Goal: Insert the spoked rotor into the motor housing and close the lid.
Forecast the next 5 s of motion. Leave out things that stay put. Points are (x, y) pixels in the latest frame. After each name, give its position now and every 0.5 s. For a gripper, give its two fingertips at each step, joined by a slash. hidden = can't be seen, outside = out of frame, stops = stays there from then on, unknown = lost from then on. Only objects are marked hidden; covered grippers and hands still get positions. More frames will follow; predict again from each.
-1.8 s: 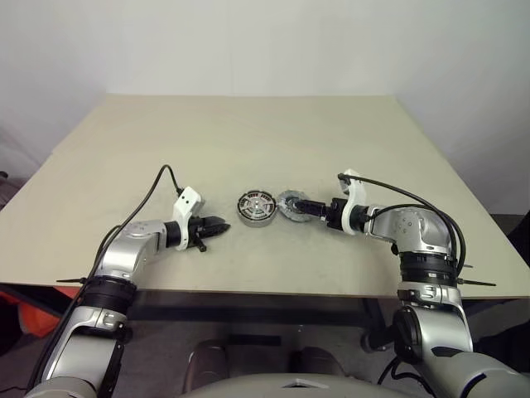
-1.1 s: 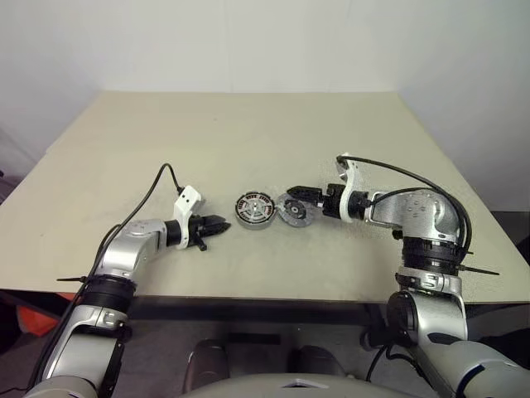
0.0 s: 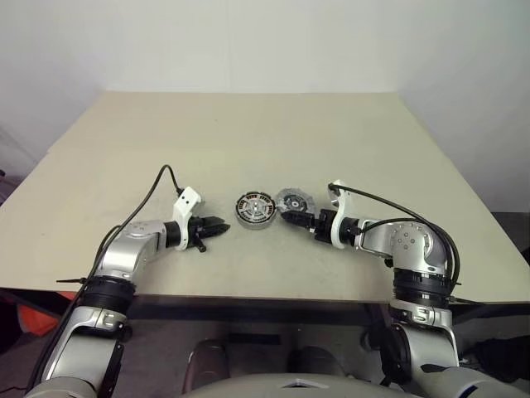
round gray motor housing: (256, 211) (256, 211) (256, 211) (255, 211) (254, 211) (254, 211) (254, 214) (255, 219) (256, 223) stops
round gray lid: (296, 205) (290, 196) (276, 190) (268, 191) (267, 192) (267, 193) (262, 200) (255, 209) (254, 216) stops
right gripper: (280, 215)/(285, 218) (274, 196)/(279, 201) (253, 188)/(259, 194) (250, 187)/(257, 193) (253, 191)/(260, 194) (254, 193)/(261, 194) (251, 201)/(263, 192) (245, 212)/(258, 194) (244, 219)/(256, 199) (246, 223)/(257, 202) (245, 224)/(256, 204)

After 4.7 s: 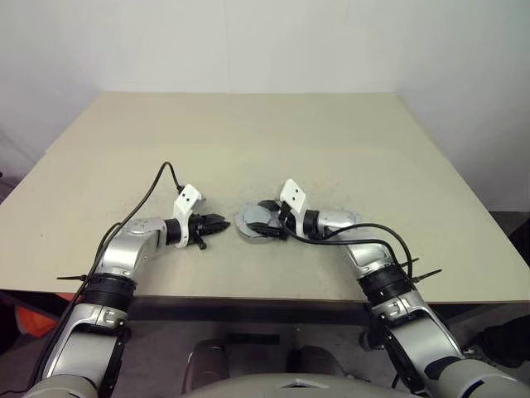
left gripper: (230, 223)/(225, 218) (230, 223)/(225, 218) (230, 223)/(225, 218) (230, 223)/(225, 218) (230, 223)/(225, 218) (232, 221)/(227, 217) (240, 209)/(234, 210) (246, 208)/(240, 212) (248, 218)/(242, 221) stops
right gripper: (246, 224)/(257, 203) (244, 225)/(255, 204) (246, 225)/(257, 204) (248, 226)/(258, 204) (252, 227)/(263, 205) (251, 228)/(261, 206) (248, 227)/(258, 205) (246, 227)/(256, 205) (247, 226)/(258, 203) (256, 223)/(266, 210) (265, 219)/(273, 217)

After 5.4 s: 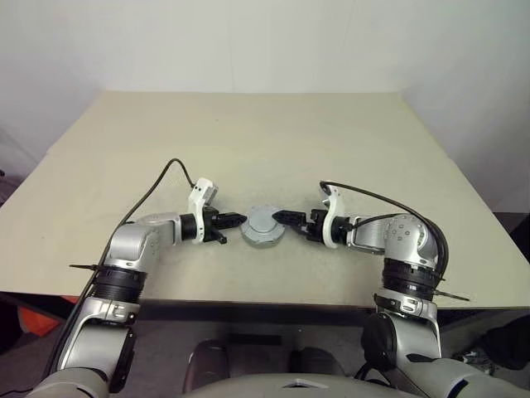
round gray motor housing: (263, 228) (260, 226) (257, 224) (267, 195) (265, 168) (248, 167) (241, 177) (242, 177) (229, 185) (159, 181) (153, 185)
round gray lid: (263, 224) (260, 221) (256, 218) (266, 188) (265, 162) (248, 162) (241, 174) (242, 175) (229, 180) (160, 176) (153, 180)
left gripper: (248, 217)/(241, 221) (244, 217)/(238, 221) (240, 216)/(234, 220) (226, 192)/(222, 197) (228, 172)/(225, 186) (230, 160)/(231, 182) (244, 161)/(238, 179) (240, 162)/(236, 178) (228, 168)/(225, 185) (157, 165)/(161, 180) (135, 157)/(139, 175)
right gripper: (272, 216)/(279, 223) (262, 216)/(271, 226) (250, 217)/(261, 229) (265, 185)/(270, 200) (265, 157)/(268, 174) (246, 157)/(252, 174) (239, 170)/(247, 186) (238, 167)/(246, 184) (253, 157)/(259, 166) (258, 160)/(263, 167) (259, 161)/(263, 169)

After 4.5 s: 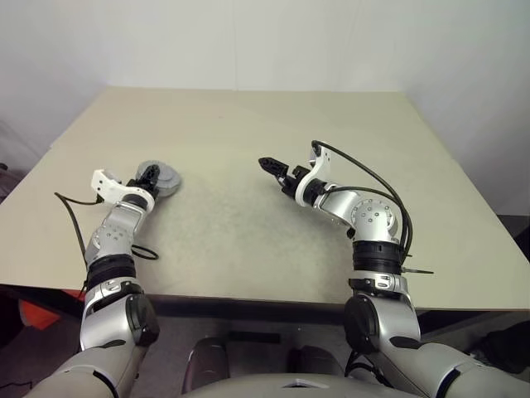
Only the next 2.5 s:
round gray lid: (160, 176) (153, 180) stops
left gripper: (157, 165)/(161, 180) (135, 157)/(139, 175) (142, 157)/(141, 166) (189, 174)/(180, 171) (237, 191)/(219, 177) (253, 198)/(234, 180)
right gripper: (258, 160)/(263, 167) (259, 161)/(263, 169) (263, 168)/(270, 172) (280, 182)/(293, 176) (297, 195)/(316, 181) (304, 197)/(324, 180)

